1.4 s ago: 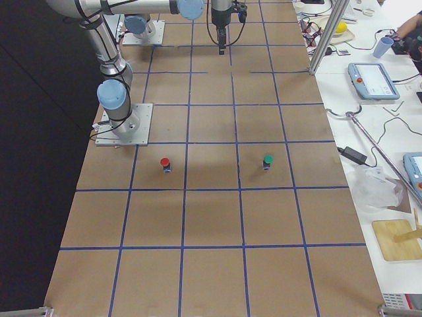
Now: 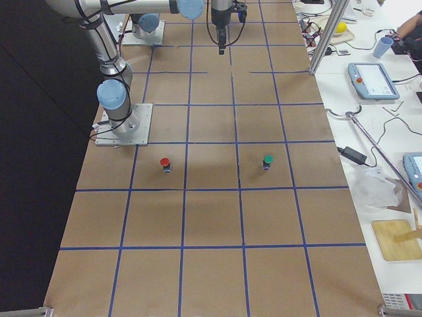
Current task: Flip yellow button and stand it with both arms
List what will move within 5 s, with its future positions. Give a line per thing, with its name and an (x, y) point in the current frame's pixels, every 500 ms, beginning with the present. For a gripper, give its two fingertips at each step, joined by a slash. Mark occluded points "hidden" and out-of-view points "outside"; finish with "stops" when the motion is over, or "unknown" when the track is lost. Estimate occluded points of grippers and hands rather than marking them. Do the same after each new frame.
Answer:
robot's left gripper: outside outside outside/(213, 4) (223, 1)/(215, 6) (222, 3)/(215, 7) (221, 4)/(218, 6) (225, 1)/(221, 3) (227, 8)/(224, 9) (225, 11)/(223, 10) (224, 7)/(224, 2) outside
robot's right gripper: (220, 42)/(222, 54) (220, 42)/(222, 54) (220, 42)/(221, 55) (220, 42)/(222, 55) (220, 42)/(221, 55) (220, 42)/(222, 55) (220, 42)/(222, 55) (220, 42)/(222, 54) (220, 42)/(222, 54) (222, 41)/(223, 55) (228, 30)/(226, 49)

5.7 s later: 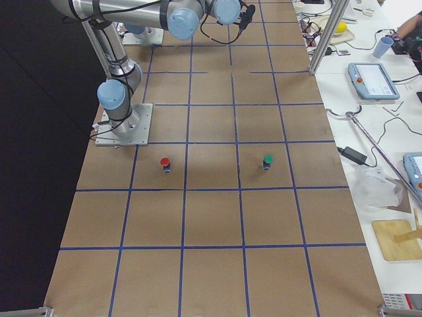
yellow push button: hidden hidden hidden hidden hidden hidden hidden hidden hidden (205, 63) (203, 87)
robot's left gripper: outside outside outside outside outside outside outside outside (229, 4)/outside (229, 0)/outside outside
robot's right gripper: outside/(224, 15) outside/(213, 10) outside/(216, 7) outside/(215, 5) outside/(215, 3) outside outside (226, 8)/(221, 17) (213, 34)/(213, 43) (205, 62)/(211, 68) (199, 84)/(207, 86)

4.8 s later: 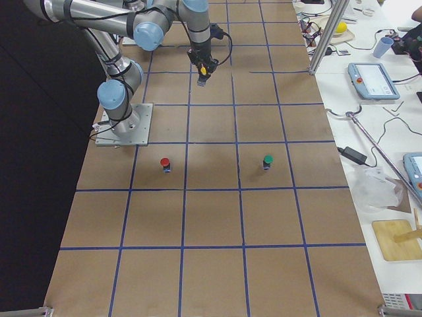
yellow push button: (202, 77) (204, 99) (205, 122) (206, 143) (209, 153) (212, 161) stops
robot's right gripper: (201, 75)/(208, 78) (197, 96)/(206, 97) (198, 121)/(207, 119) (203, 142)/(211, 139) (209, 158)/(216, 153) (209, 162)/(216, 157) (208, 163)/(216, 157) (210, 162)/(228, 151) (234, 134)/(254, 123) (235, 85)/(258, 83) (231, 49)/(251, 55)

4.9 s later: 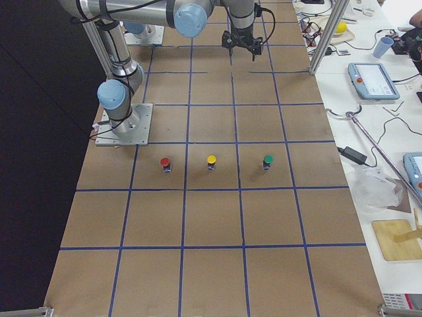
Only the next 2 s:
robot's right gripper: (232, 54)/(253, 59) (225, 35)/(240, 45) (226, 32)/(231, 45) (228, 29)/(225, 42) (225, 32)/(222, 45)

